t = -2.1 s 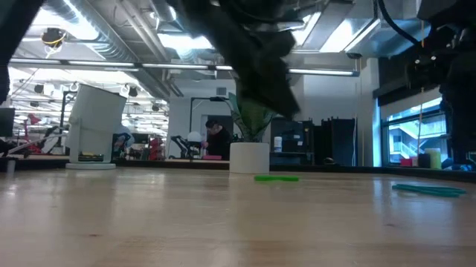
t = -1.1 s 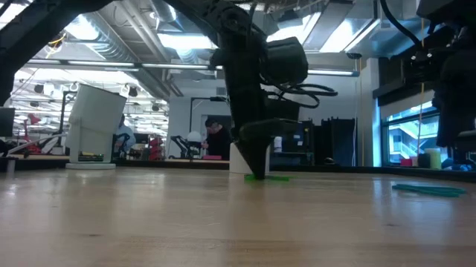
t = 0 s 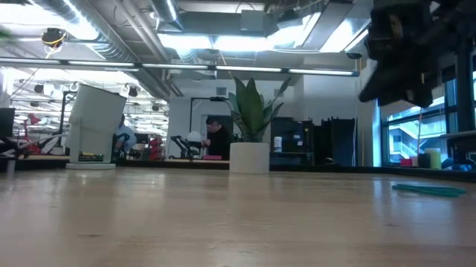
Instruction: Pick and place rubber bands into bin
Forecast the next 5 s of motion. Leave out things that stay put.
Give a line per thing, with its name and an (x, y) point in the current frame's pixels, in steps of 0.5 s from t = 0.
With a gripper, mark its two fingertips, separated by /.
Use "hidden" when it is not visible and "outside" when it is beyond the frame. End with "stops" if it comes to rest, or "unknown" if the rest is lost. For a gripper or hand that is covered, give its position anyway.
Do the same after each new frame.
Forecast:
teal rubber band: (429, 191) (429, 191) (429, 191) (429, 191) (429, 191) (429, 191) (429, 191) (429, 191) (426, 190) (421, 189) (419, 187)
robot's left gripper: outside outside outside outside outside outside outside outside (141, 32)/(144, 28) (181, 43)/(184, 41) (204, 44)/(206, 42)
robot's right gripper: (360, 102)/(361, 103) (329, 85)/(329, 85) (283, 86)/(284, 87) (285, 91)/(285, 91) (285, 91)/(285, 91) (285, 91)/(285, 91) (339, 111)/(339, 111) (446, 146)/(443, 145) outside/(467, 195) (436, 184)/(427, 187) (411, 178)/(405, 177)

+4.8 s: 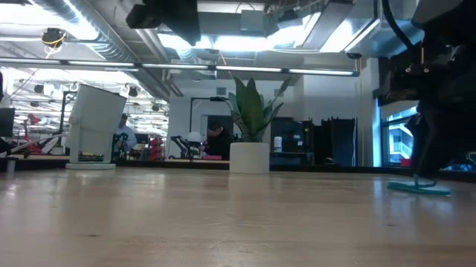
teal rubber band: (419, 188) (419, 186) (432, 191) (432, 191) (432, 191) (431, 189) (406, 172) (335, 106) (304, 40) (291, 39) (271, 40)
robot's left gripper: (195, 46)/(197, 44) (208, 49)/(211, 48) (209, 54)/(212, 53) (209, 53)/(212, 52) (209, 53)/(212, 52) (209, 53)/(212, 52) (220, 47)/(223, 45) (243, 24)/(254, 14) outside (287, 2)/outside (292, 20)/(306, 6)
robot's right gripper: (420, 180)/(410, 179) (399, 175)/(398, 175) (386, 141)/(386, 141) (402, 165)/(397, 167) (414, 187)/(406, 187) (412, 196)/(409, 195) (384, 165)/(384, 165) (316, 66)/(316, 67) (282, 6)/(282, 6) outside outside

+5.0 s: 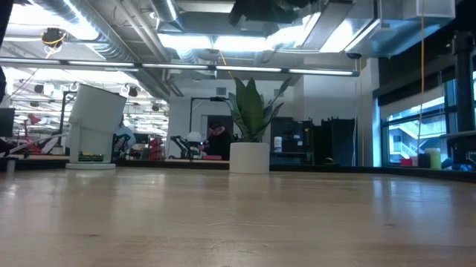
teal rubber band: (271, 40) (286, 43) (263, 59) (201, 45) hidden hidden hidden hidden hidden hidden hidden
robot's left gripper: (292, 20)/(306, 6) (301, 12)/(301, 12) (281, 32)/(281, 32) (208, 25)/(208, 24) outside outside outside outside (121, 38)/(120, 37) (229, 48)/(229, 48) (199, 63)/(199, 63)
robot's right gripper: outside outside (287, 15)/(286, 23) (296, 35)/(297, 45) (292, 51)/(298, 68) (250, 11)/(252, 16) (206, 2)/(208, 5) (230, 33)/(230, 34) (284, 72)/(284, 72) (334, 71)/(334, 71) (341, 73)/(341, 73)

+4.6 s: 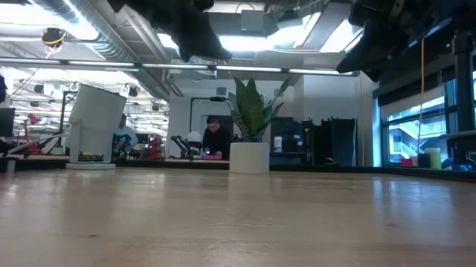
robot's left gripper: (230, 56)/(230, 56) (190, 61)/(190, 61) (161, 59)/(161, 59) (141, 58)/(141, 58) (131, 54)/(131, 54) (128, 61)/(128, 61) (127, 72)/(127, 72) stops
robot's right gripper: (337, 72)/(337, 72) (341, 73)/(341, 73) (322, 61)/(322, 61) (322, 63)/(322, 63) (324, 65)/(324, 66) (327, 70)/(327, 70) (329, 72)/(329, 72) (345, 75)/(345, 75) (377, 63)/(377, 63) (381, 64)/(380, 65) (381, 63)/(379, 65)

